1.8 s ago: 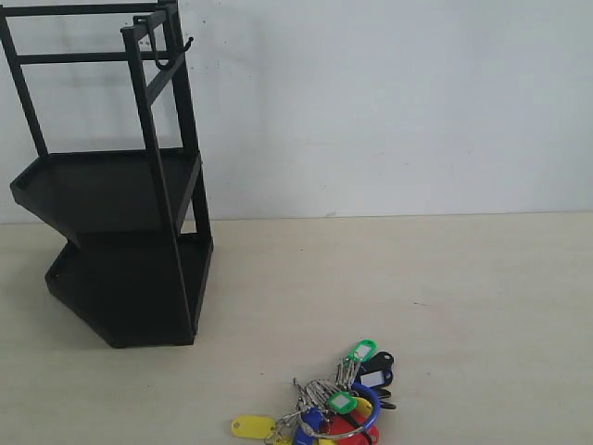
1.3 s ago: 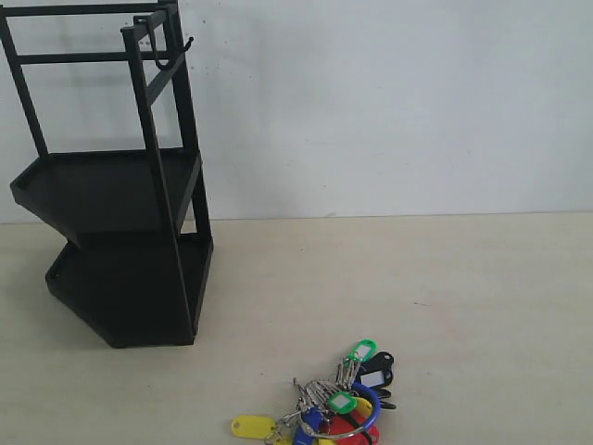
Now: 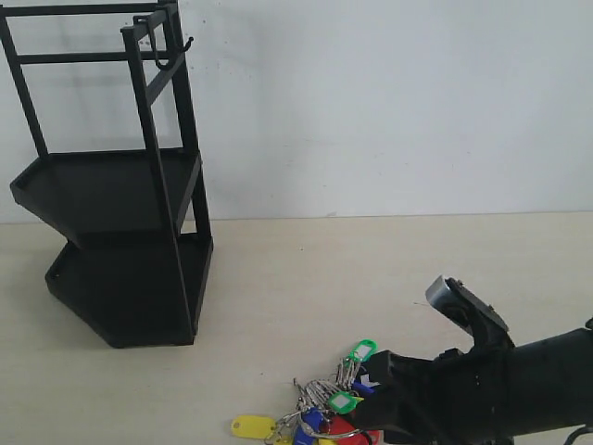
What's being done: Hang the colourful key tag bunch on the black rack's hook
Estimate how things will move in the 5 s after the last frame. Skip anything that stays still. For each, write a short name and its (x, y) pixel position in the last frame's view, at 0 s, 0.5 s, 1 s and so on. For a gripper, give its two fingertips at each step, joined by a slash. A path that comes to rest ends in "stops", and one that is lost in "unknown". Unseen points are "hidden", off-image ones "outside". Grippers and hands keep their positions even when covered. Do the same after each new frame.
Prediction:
colourful key tag bunch: (330, 406) (330, 406) (330, 406) (330, 406) (330, 406) (327, 405) (334, 396) (355, 386) (361, 385) (353, 396) (347, 411)
robot's right gripper: (356, 417)/(386, 432) (357, 435)/outside (356, 414)/(386, 432) (355, 406)/(385, 424) (355, 408)/(385, 426) (342, 413)/(372, 430) (352, 403)/(356, 405) (376, 321)/(379, 321) (376, 327)/(379, 327) (374, 363)/(377, 362) (377, 392)/(380, 392)

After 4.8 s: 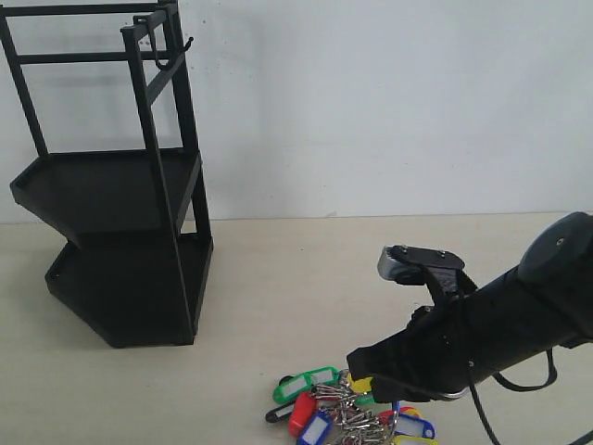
colourful key tag bunch: (348, 411) (345, 411) (343, 395) (350, 355) (368, 316) (361, 304) (338, 269) (299, 205) (242, 159) (199, 133) (181, 132)
robot's right gripper: (378, 393)/(380, 393) (362, 398)/(391, 393) (375, 396)/(378, 395) (365, 290)/(368, 289) (388, 260)/(392, 259) (376, 239)/(380, 239) (357, 204)/(361, 203) (320, 140)/(324, 140) (251, 85)/(255, 85) (221, 65)/(225, 64) (180, 73)/(184, 72)

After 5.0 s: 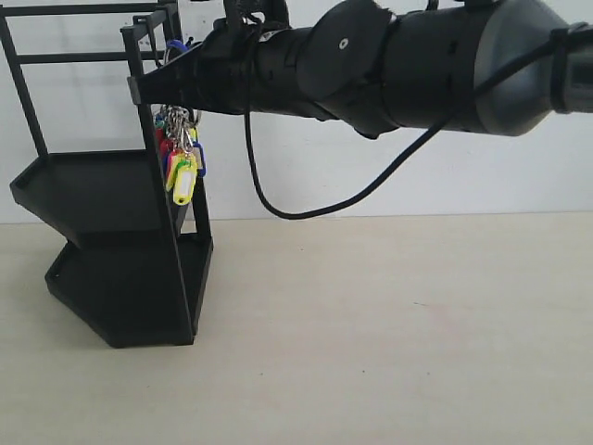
colourful key tag bunch: (181, 132) (183, 134) (183, 150) stops
robot's right gripper: (180, 73)/(184, 72) (173, 73)/(178, 72) (145, 74)/(201, 63) (138, 87)/(195, 76) (128, 86)/(168, 80) (217, 161)/(218, 161) (251, 384)/(251, 384) (378, 344)/(379, 343) outside outside outside

